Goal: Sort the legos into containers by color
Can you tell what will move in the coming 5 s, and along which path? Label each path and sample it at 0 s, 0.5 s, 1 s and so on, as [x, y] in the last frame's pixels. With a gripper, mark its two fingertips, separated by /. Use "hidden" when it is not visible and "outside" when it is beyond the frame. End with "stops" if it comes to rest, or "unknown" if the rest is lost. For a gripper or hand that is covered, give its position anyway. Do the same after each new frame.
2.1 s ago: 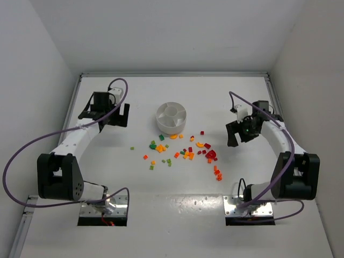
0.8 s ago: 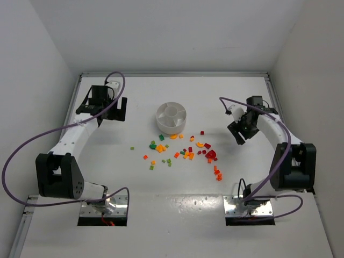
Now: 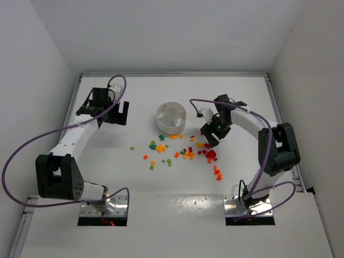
red rectangular lego brick: [207, 146] [207, 146] [207, 145] [199, 134] [191, 123] [185, 117] [180, 119] [178, 124] stops
robot's right gripper: [211, 146]/[218, 138] [208, 150]/[214, 142] [208, 148]/[211, 145] [207, 139]/[209, 137] [192, 119]/[193, 118] [186, 120]/[187, 119] [181, 122]/[186, 117] [199, 137]/[204, 131] [212, 161]/[220, 151] [207, 159]/[218, 148] [207, 158]/[217, 148]

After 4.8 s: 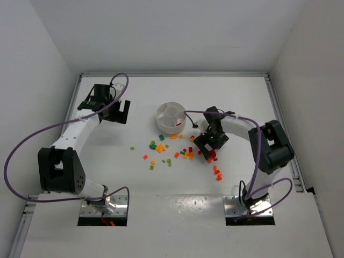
large rounded red lego piece: [211, 154] [212, 154] [209, 151] [200, 131] [191, 119] [186, 120] [183, 120] hidden hidden [180, 123] [180, 123]
robot's right gripper: [206, 159]/[218, 148] [207, 157]/[215, 150] [206, 157]/[212, 151] [196, 130]/[201, 124] [187, 120]/[193, 115] [181, 121]/[187, 116] [178, 123]/[186, 115] [186, 126]/[194, 118] [206, 157]/[210, 151] [202, 155]/[203, 148] [200, 158]/[200, 151]

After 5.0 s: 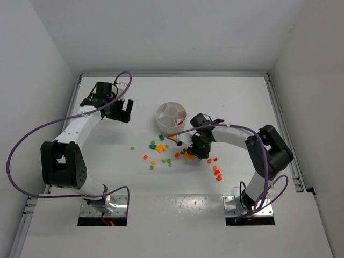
robot's right gripper: [200, 158]/[200, 151] [198, 153]/[198, 151] [184, 126]/[184, 125] [180, 127]/[181, 126] [177, 121]/[178, 120] [177, 121]/[181, 115] [204, 150]/[207, 146] [204, 157]/[208, 152] [204, 154]/[207, 151] [201, 148]/[203, 146] [185, 116]/[187, 114]

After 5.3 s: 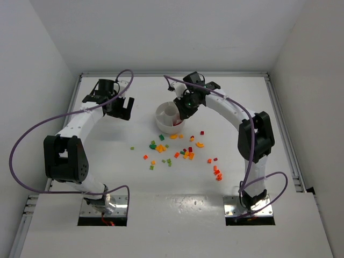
small red square lego: [202, 133] [202, 133] [202, 133] [202, 132] [203, 132] hidden hidden hidden [181, 120] stops
robot's right gripper: [182, 118]/[184, 116] [181, 119]/[186, 114] [204, 136]/[209, 134] [200, 138]/[205, 137] [202, 133]/[204, 132] [199, 127]/[201, 127] [182, 114]/[184, 113] [177, 121]/[184, 117] [215, 142]/[218, 139] [221, 163]/[222, 157] [217, 162]/[216, 156]

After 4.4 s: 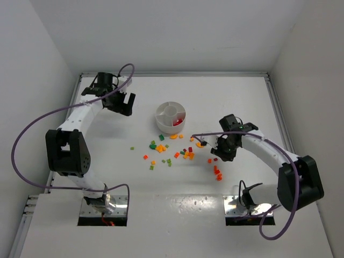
tiny red lego: [216, 159] hidden hidden hidden hidden hidden hidden [177, 122] stops
robot's left gripper: [116, 107]/[132, 113] [117, 109]/[133, 115] [116, 110]/[132, 116] [116, 110]/[131, 116] [116, 109]/[132, 115] [117, 110]/[133, 115] [116, 109]/[132, 114] [106, 109]/[123, 111] [100, 112]/[118, 112] [98, 112]/[116, 112] [97, 112]/[115, 112]
robot's right gripper: [223, 160]/[224, 156] [218, 163]/[217, 155] [215, 161]/[214, 156] [213, 154]/[213, 153] [195, 119]/[195, 118] [181, 116]/[182, 115] [178, 118]/[181, 113] [196, 140]/[198, 137] [193, 147]/[196, 144] [192, 150]/[197, 147] [189, 148]/[194, 144]

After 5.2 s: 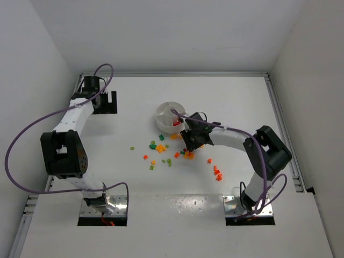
dark red rectangular lego brick: [190, 149] [191, 149] [194, 146] hidden hidden hidden [181, 119] stops
robot's right gripper: [188, 149]/[193, 145] [189, 147]/[191, 146] [192, 143]/[193, 142] [181, 121]/[182, 120] [177, 116]/[180, 114] [179, 115]/[188, 109] [197, 136]/[200, 133] [195, 140]/[199, 138] [195, 138]/[199, 136] [189, 141]/[194, 138] [191, 140]/[197, 136]

